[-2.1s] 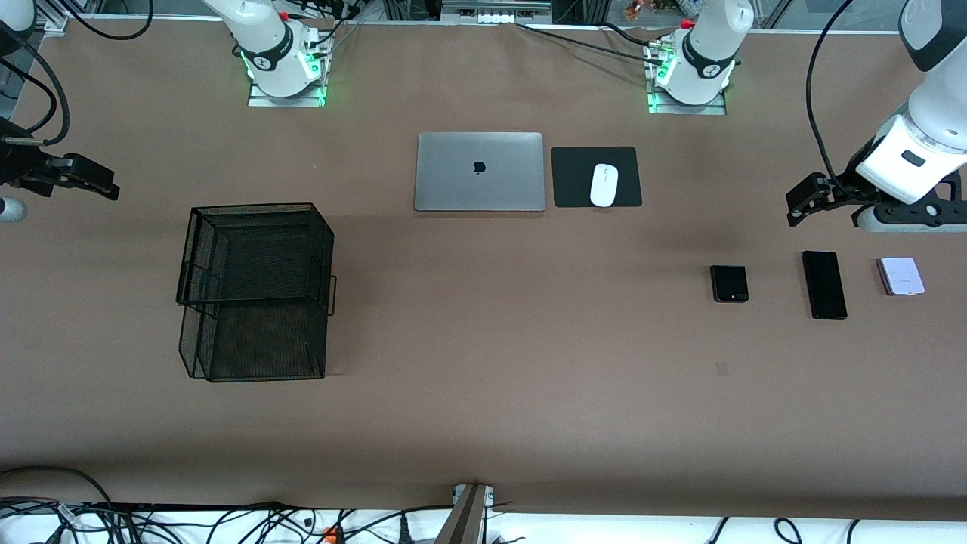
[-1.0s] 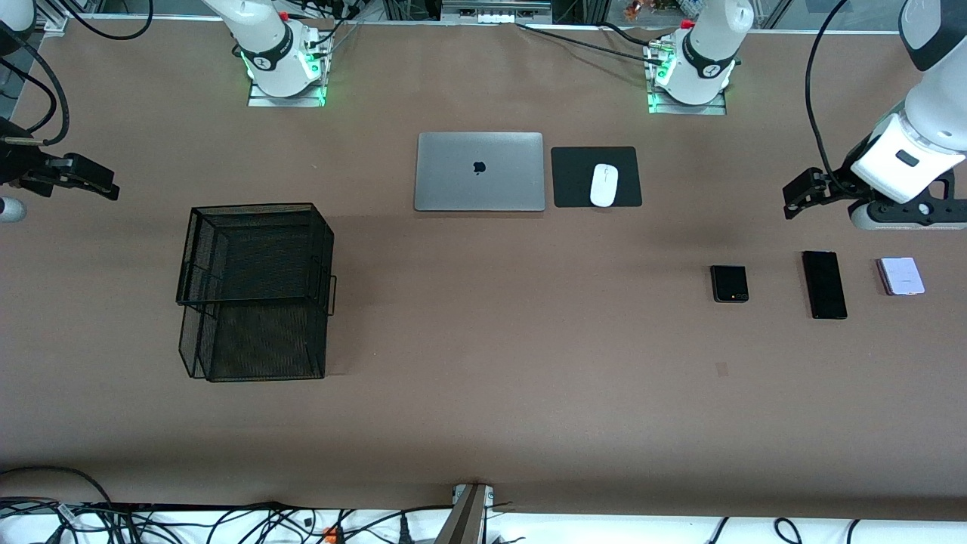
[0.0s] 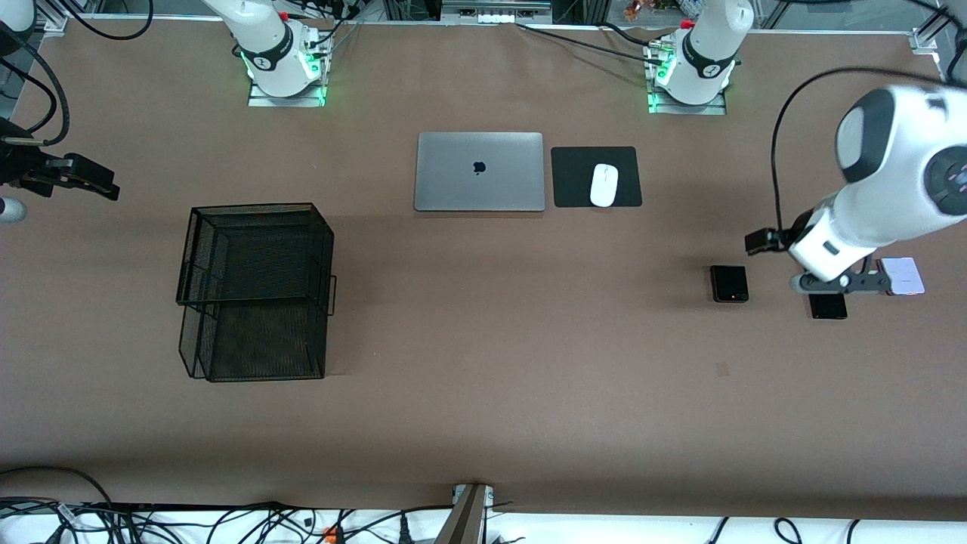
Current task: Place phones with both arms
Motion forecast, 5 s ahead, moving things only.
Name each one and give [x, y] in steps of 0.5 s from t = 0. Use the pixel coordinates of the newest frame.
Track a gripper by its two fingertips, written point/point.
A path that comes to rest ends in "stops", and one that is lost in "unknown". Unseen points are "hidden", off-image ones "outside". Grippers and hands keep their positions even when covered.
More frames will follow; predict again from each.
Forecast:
small square black folded phone: [728, 283] [728, 283] [728, 283] [726, 280] [705, 287] hidden hidden hidden [506, 263] stops
robot's left gripper: [752, 249]/[802, 248] [732, 289]/[776, 289] [712, 288]/[751, 287] [712, 282]/[743, 282] [700, 284]/[736, 287] [548, 270]/[583, 274] [494, 264]/[526, 265] [495, 276]/[533, 273] [648, 292]/[696, 284] [812, 281]/[860, 280] [822, 284]/[863, 283]
robot's right gripper: [54, 191]/[114, 195] [53, 191]/[114, 195] [53, 191]/[114, 195] [53, 191]/[114, 195] [53, 191]/[114, 195] [53, 191]/[114, 195] [54, 191]/[114, 195] [57, 193]/[117, 197] [149, 209]/[206, 212] [409, 215]/[457, 221] [480, 236]/[522, 241]

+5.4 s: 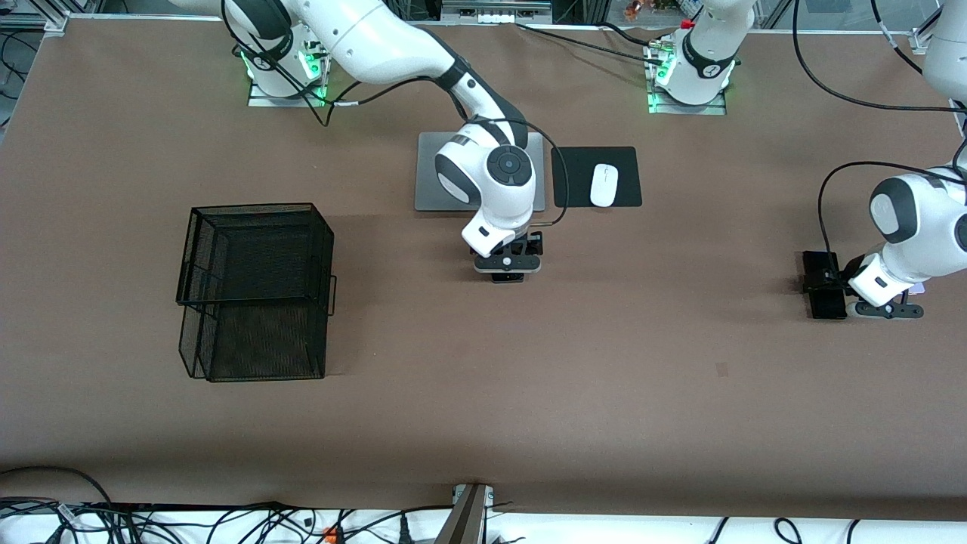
small square black folded phone: [506, 263] [502, 257] [499, 252] [432, 245] [285, 247] [213, 252] [215, 256] stops
long black smartphone: [823, 284] [827, 284] [830, 284] [820, 285] [726, 282] [598, 274] [509, 264] [497, 261] [486, 257] stops
robot's left gripper: [806, 288]/[845, 290] [809, 287]/[848, 289] [811, 286]/[842, 288] [828, 286]/[864, 290] [746, 291]/[786, 304] [575, 272]/[606, 287] [474, 251]/[505, 256] [464, 256]/[495, 258] [484, 275]/[525, 273] [642, 290]/[691, 280] [794, 302]/[847, 296]
robot's right gripper: [485, 259]/[525, 259] [487, 262]/[525, 262] [488, 257]/[520, 257] [413, 238]/[453, 241] [230, 246]/[270, 248] [194, 237]/[228, 241] [198, 243]/[232, 247] [180, 248]/[225, 254] [170, 249]/[220, 252] [312, 252]/[360, 257] [453, 245]/[496, 249]

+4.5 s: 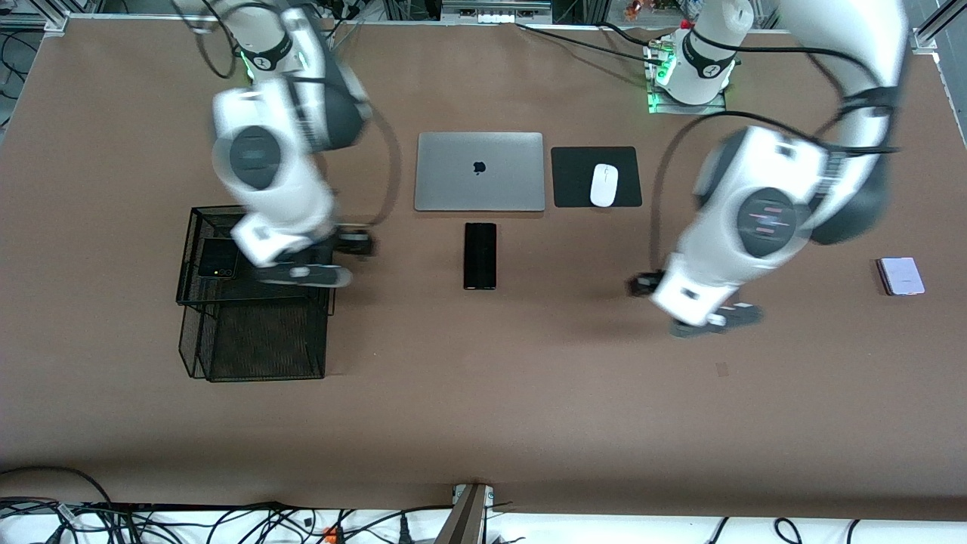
long black smartphone: [479, 255] [479, 255] [479, 255] [479, 255] [482, 253] [405, 238] [313, 234] [270, 240] [282, 244] stops
lavender folded phone: [901, 275] hidden [901, 275] [901, 275] [901, 275] [903, 276] [909, 284] [915, 307] [841, 323] [752, 320] hidden
robot's left gripper: [641, 290]/[690, 280] [793, 302]/[846, 296] [900, 296]/[951, 291] [892, 287]/[935, 285] [883, 277]/[923, 277] [883, 274]/[921, 273] [882, 276]/[914, 276] [906, 298]/[946, 304] [828, 316]/[872, 326] [651, 286]/[691, 298] [498, 261]/[533, 265]
robot's right gripper: [311, 252]/[359, 257] [452, 245]/[496, 249] [459, 258]/[498, 262] [461, 257]/[497, 260] [467, 255]/[498, 257] [430, 229]/[468, 233] [256, 241]/[296, 242] [257, 242]/[292, 242] [256, 247]/[299, 247] [216, 231]/[265, 232] [205, 225]/[256, 226]

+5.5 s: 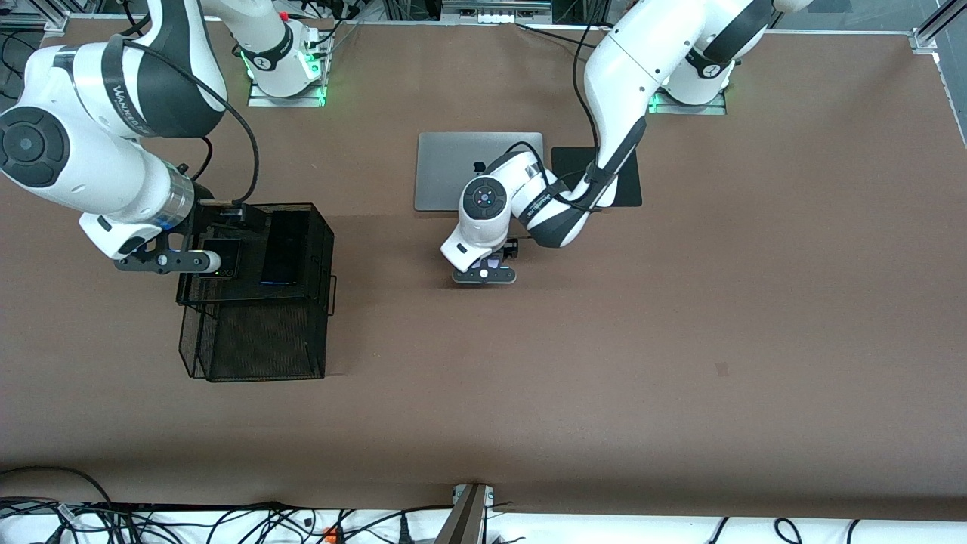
lavender folded phone: hidden hidden hidden [483, 261] hidden hidden hidden [379, 277] [239, 332] [244, 356] [257, 355]
robot's left gripper: [466, 256]/[499, 256] [492, 264]/[535, 262] [632, 265]/[687, 263] [752, 243]/[815, 241] [798, 207]/[858, 209] [791, 206]/[851, 209] stops
robot's right gripper: [206, 227]/[257, 228] [210, 231]/[261, 233] [341, 246]/[389, 249] [463, 243]/[506, 245] [462, 256]/[501, 259] [464, 259]/[500, 262] [469, 239]/[505, 242] [352, 267]/[395, 273] [206, 330]/[250, 330] [227, 355]/[265, 355] [233, 350]/[275, 352]

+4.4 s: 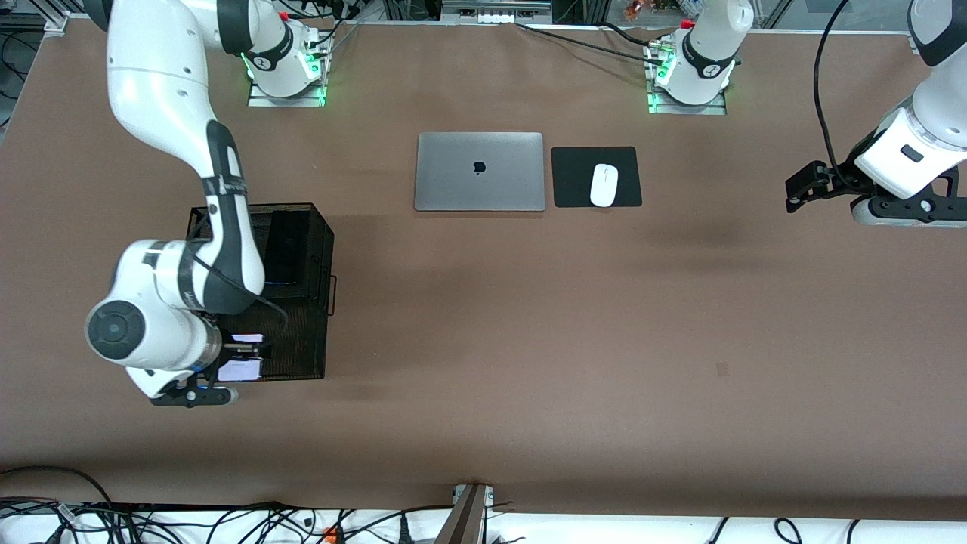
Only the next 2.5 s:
robot's right gripper: [221, 354]/[260, 354] [235, 352]/[277, 354] [176, 317]/[225, 320] [103, 248]/[160, 251] [66, 206]/[123, 210] [73, 205]/[131, 207]

